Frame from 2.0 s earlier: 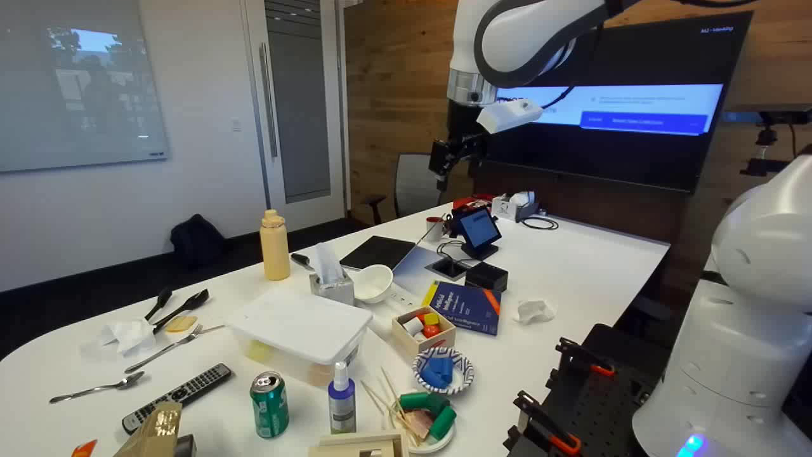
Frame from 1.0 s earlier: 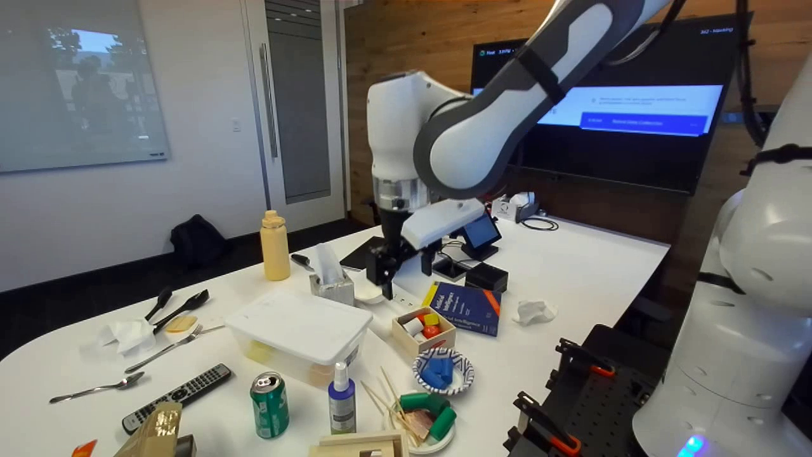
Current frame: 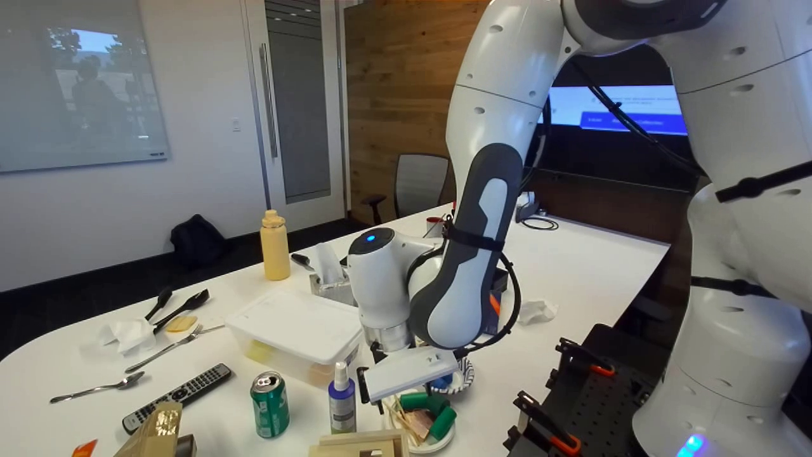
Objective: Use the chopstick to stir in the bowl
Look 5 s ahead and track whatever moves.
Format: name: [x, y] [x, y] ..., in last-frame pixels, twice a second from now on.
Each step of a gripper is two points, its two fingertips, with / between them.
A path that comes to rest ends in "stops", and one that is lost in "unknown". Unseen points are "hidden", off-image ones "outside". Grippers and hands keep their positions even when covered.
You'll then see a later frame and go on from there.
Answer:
wooden chopstick: [382, 402] [382, 402] [382, 402] [382, 402] [382, 402] hidden hidden [360, 377] [361, 393] [398, 377] [421, 382]
gripper: [424, 392]/[381, 408] [421, 408]/[379, 420] [421, 411]/[381, 423] [420, 416]/[381, 429] [411, 425]/[390, 432] [399, 431]/[396, 431] [391, 416]/[389, 416] [364, 380]/[361, 380] [358, 407]/[355, 406] [402, 375]/[399, 374] [424, 396]/[422, 395]

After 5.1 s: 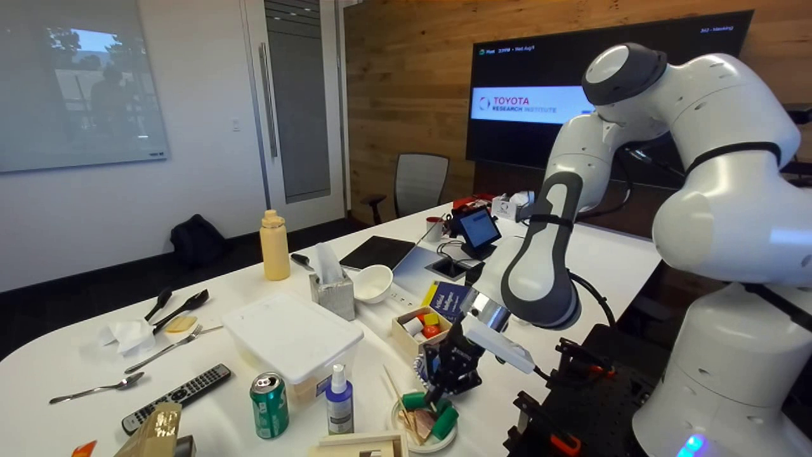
wooden chopstick: [425, 386] [444, 385] [445, 387] [441, 399] [438, 402] [434, 397] [430, 391] [430, 386] [432, 381] stops
gripper: [429, 402]/[427, 401] [448, 397]/[446, 395] [453, 398]/[450, 396] [447, 411]/[445, 410] [448, 414]/[446, 412] [448, 404]/[446, 402] [438, 401]/[436, 400] [431, 424]/[429, 422] [440, 405]/[437, 404] [443, 387]/[441, 385] [429, 398]/[427, 397]

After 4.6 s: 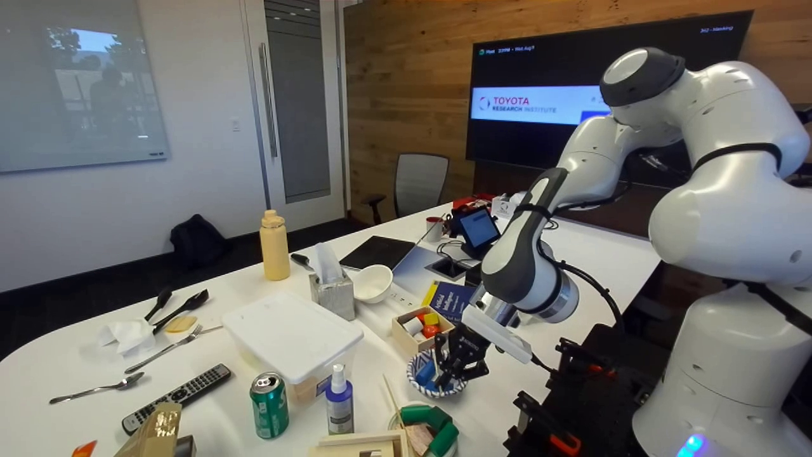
wooden chopstick: [434, 374] [431, 378] [428, 382] [427, 381] [432, 375] [432, 386] [427, 410] [428, 411] [431, 405] [422, 415] [416, 430]
patterned bowl with blue blocks: [438, 374] [438, 374] [438, 374] [442, 373] [449, 370] [452, 369] [452, 369] [452, 369] [455, 367] [458, 366] hidden
gripper: [441, 388]/[439, 386] [427, 402]/[425, 401] [428, 407]/[426, 405] [432, 398]/[429, 397] [441, 384]/[439, 382] [430, 387]/[428, 386] [421, 422]/[418, 420] [434, 412]/[431, 411] [438, 408]/[436, 406] [432, 401]/[430, 400] [420, 449]/[417, 448]

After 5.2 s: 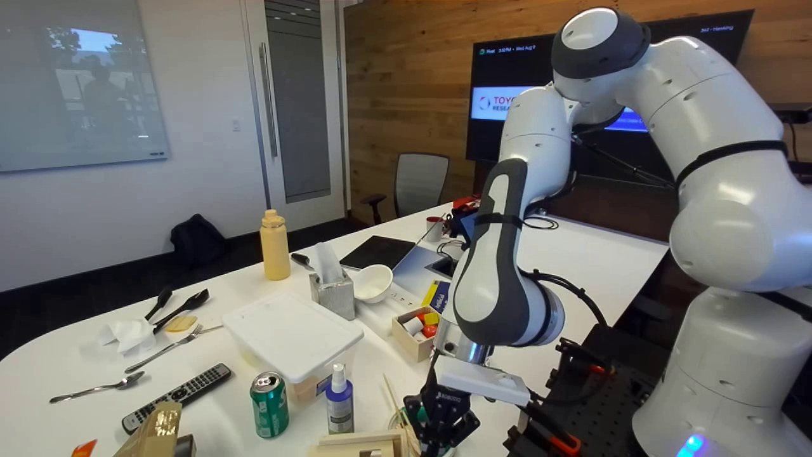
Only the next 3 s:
gripper: outside [437, 434]/[434, 434] [431, 411]/[429, 411] [416, 409]/[414, 409] [409, 420]/[407, 420] [408, 428]/[404, 429] [420, 426]/[392, 430]

